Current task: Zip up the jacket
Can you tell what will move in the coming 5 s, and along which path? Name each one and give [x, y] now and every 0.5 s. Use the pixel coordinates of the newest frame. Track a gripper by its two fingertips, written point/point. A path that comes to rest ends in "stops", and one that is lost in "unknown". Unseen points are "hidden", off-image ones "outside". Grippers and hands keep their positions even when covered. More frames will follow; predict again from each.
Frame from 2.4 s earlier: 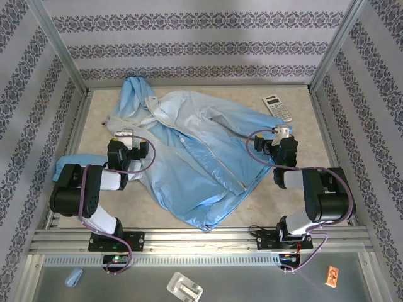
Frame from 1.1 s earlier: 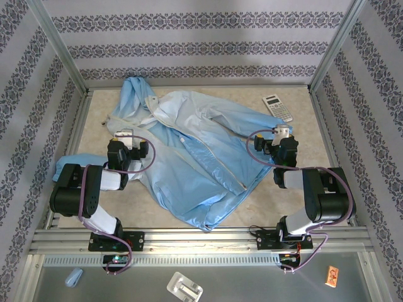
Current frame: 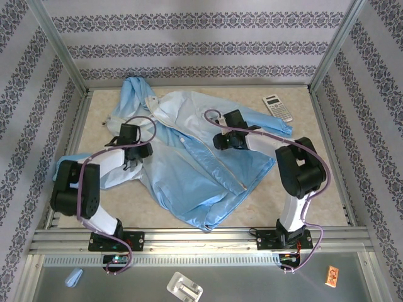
blue and white gradient jacket: [184, 153] [190, 149] [200, 144] stops
robot's left gripper: [140, 152]/[149, 150] [163, 139]/[169, 137] [183, 126]/[188, 125] [179, 118]/[188, 117] [172, 155]/[184, 156] [188, 186]/[202, 188] [182, 186]/[182, 186] [168, 195]/[168, 195] stops
robot's right gripper: [217, 142]/[221, 141] [221, 155]/[222, 155] [216, 157]/[217, 157] [213, 152]/[218, 151] [210, 171]/[215, 170] [212, 184]/[215, 184] [212, 189]/[214, 189] [208, 184]/[213, 184] [185, 181]/[191, 181] [180, 182]/[186, 182] [175, 179]/[180, 180]

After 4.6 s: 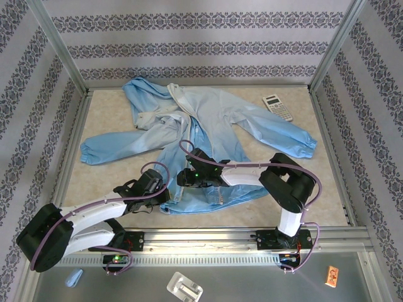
robot's left gripper: [168, 196]/[168, 196] [169, 195]/[169, 195] [172, 194]/[172, 194] [171, 194]/[171, 194] [170, 192]/[170, 192] [159, 181]/[172, 179] [176, 182]/[184, 181] [175, 188]/[182, 187] [175, 192]/[177, 191] [174, 191]/[177, 191] [177, 181]/[181, 181]
robot's right gripper: [179, 182]/[185, 182] [173, 179]/[178, 179] [172, 177]/[175, 177] [172, 179]/[174, 180] [176, 183]/[177, 183] [180, 176]/[181, 176] [182, 174]/[183, 174] [184, 173]/[184, 173] [186, 183]/[190, 184] [188, 191]/[188, 191] [187, 183]/[187, 183]

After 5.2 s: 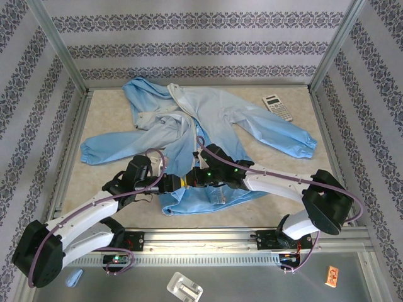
robot's left gripper: [179, 184]/[183, 183] [182, 184]/[186, 183] [182, 181]/[184, 179] [181, 179]/[183, 177] [181, 178]/[181, 178] [179, 177]/[180, 177] [174, 176]/[174, 176] [171, 179]/[171, 179] [171, 182]/[171, 182] [170, 185]/[171, 185] [169, 191]/[169, 190]
robot's right gripper: [186, 181]/[186, 181] [185, 180]/[186, 180] [184, 177]/[184, 177] [183, 174]/[183, 174] [181, 174]/[181, 174] [198, 164]/[206, 168] [215, 179]/[225, 183] [212, 179]/[222, 182] [210, 183]/[217, 185] [193, 181]/[198, 181] [180, 186]/[188, 187]

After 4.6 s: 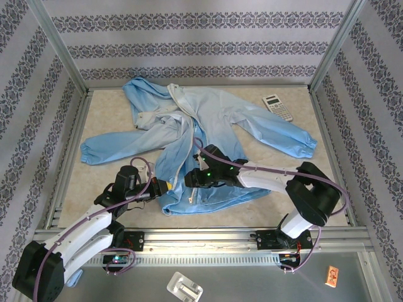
robot's left gripper: [170, 187]/[170, 187] [168, 191]/[169, 191] [168, 192]/[168, 192] [168, 193]/[169, 193] [170, 188]/[170, 188] [178, 178]/[178, 178] [183, 163]/[183, 163] [182, 163]/[182, 163] [181, 163]/[181, 163] stops
robot's right gripper: [185, 183]/[191, 184] [184, 183]/[192, 183] [199, 197]/[207, 198] [192, 198]/[201, 198] [196, 192]/[196, 192] [197, 181]/[197, 181] [195, 169]/[195, 169] [190, 170]/[190, 170] [189, 166]/[189, 166] stops

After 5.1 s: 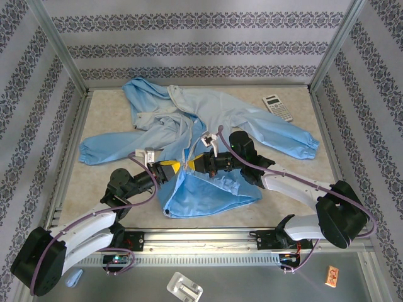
robot's left gripper: [179, 164]/[179, 164] [178, 165]/[178, 165] [179, 171]/[179, 171] [178, 172]/[180, 173] [179, 170]/[181, 172] [181, 171]/[182, 171] [181, 172]/[181, 172] [180, 177]/[180, 177] [181, 180]/[181, 180] stops
robot's right gripper: [189, 164]/[189, 164] [188, 162]/[189, 161] [188, 163]/[188, 163] [189, 168]/[189, 168] [187, 171]/[187, 171] [186, 172]/[186, 172] [187, 170]/[188, 170] [187, 172]/[187, 172] [185, 175]/[187, 174] [188, 166]/[194, 163] [189, 185]/[195, 179]

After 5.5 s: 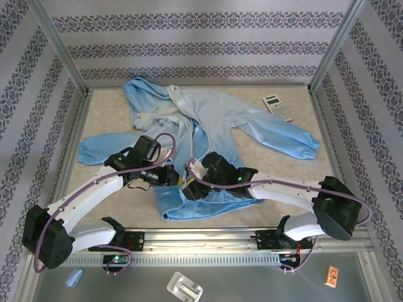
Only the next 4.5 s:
robot's left gripper: [180, 182]/[180, 182] [180, 182]/[180, 182] [180, 182]/[180, 182] [180, 182]/[180, 182] [179, 183]/[179, 183] [175, 190]/[178, 190] [169, 192]/[177, 193] [178, 190]/[183, 190] [179, 190]/[179, 190] [176, 194]/[176, 194]
robot's right gripper: [183, 192]/[188, 186] [181, 188]/[185, 183] [184, 188]/[187, 185] [184, 187]/[187, 184] [184, 185]/[184, 185] [184, 187]/[184, 187] [184, 190]/[184, 190] [185, 190]/[185, 190] [184, 188]/[184, 188] [185, 182]/[185, 182]

